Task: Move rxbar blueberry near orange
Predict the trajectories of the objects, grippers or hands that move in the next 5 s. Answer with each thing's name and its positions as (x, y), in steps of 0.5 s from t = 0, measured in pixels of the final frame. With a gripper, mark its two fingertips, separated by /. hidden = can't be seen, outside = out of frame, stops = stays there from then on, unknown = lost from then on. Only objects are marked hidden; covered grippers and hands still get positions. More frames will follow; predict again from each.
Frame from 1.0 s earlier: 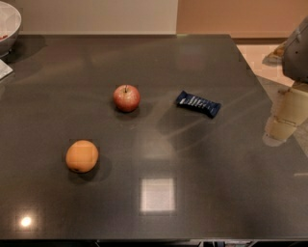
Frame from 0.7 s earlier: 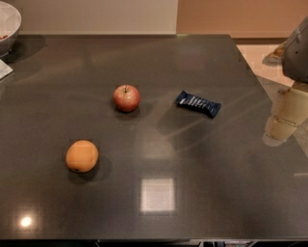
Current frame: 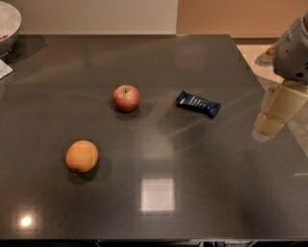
blue snack bar: (198, 104) (198, 104) (198, 104) (198, 104) (198, 104) (198, 104) (198, 104) (198, 104) (195, 106) (187, 108) (173, 111)
robot gripper: (259, 137)/(257, 62) (240, 135)/(240, 67) (220, 133)/(223, 72) (209, 128)/(215, 76) (204, 125)/(211, 80) (200, 123)/(208, 84) (197, 121)/(205, 89) (199, 112)/(202, 94) (197, 111)/(198, 97) (189, 113)/(190, 99) (176, 118)/(176, 102)

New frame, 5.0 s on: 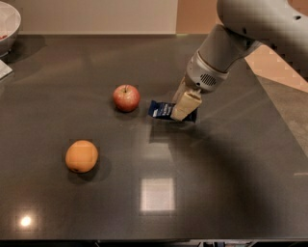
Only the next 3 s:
blue snack bar: (173, 111) (159, 122) (145, 132) (138, 138) (133, 143) stops
robot gripper: (176, 118)/(176, 102) (162, 128)/(161, 112) (149, 138)/(147, 122) (142, 144)/(140, 127) (137, 149)/(134, 132) (135, 150)/(133, 133) (134, 150)/(132, 132)

